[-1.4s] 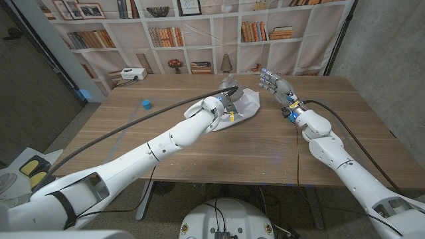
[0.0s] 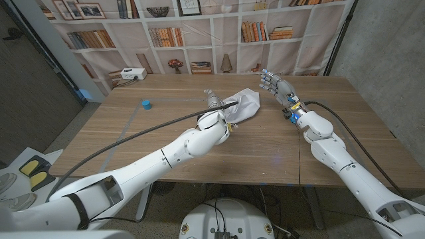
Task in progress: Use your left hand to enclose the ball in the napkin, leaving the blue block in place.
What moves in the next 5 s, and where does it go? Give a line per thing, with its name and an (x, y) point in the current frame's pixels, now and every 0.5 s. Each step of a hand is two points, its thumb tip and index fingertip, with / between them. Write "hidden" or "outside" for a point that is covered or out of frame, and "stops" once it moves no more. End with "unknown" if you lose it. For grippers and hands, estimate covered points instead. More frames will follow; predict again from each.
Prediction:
white cloth napkin: (237, 108) (237, 108) (236, 108) (235, 107) (237, 105) (239, 101) (241, 98) (244, 95) (247, 95) (246, 99) (245, 99)
left hand: (218, 108)/(207, 92) (215, 110)/(202, 98) (214, 109)/(202, 101) (216, 104)/(206, 99) (220, 95)/(211, 84) (225, 85)/(217, 69) (230, 76)/(225, 58) (242, 71)/(241, 52) (254, 74)/(256, 58) (250, 82)/(248, 71) (243, 82)/(241, 70)
right hand: (268, 78)/(264, 70) (268, 78)/(264, 70) (268, 77)/(264, 69) (268, 77)/(264, 69) (268, 77)/(263, 68) (267, 75)/(262, 66) (268, 71)/(263, 61) (271, 68)/(267, 57) (278, 68)/(275, 56) (281, 67)/(279, 55) (280, 66)/(277, 54)

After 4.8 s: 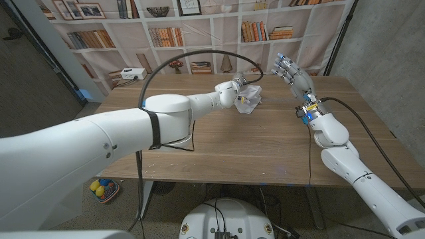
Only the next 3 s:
left hand: (244, 84)/(240, 73) (243, 78)/(242, 64) (234, 77)/(234, 62) (237, 79)/(234, 57) (233, 74)/(225, 54) (224, 69)/(216, 55) (216, 64)/(208, 55)
right hand: (281, 66)/(278, 54) (280, 65)/(276, 53) (277, 64)/(273, 52) (273, 66)/(269, 55) (271, 69)/(267, 58) (270, 71)/(266, 60) (269, 72)/(265, 62)

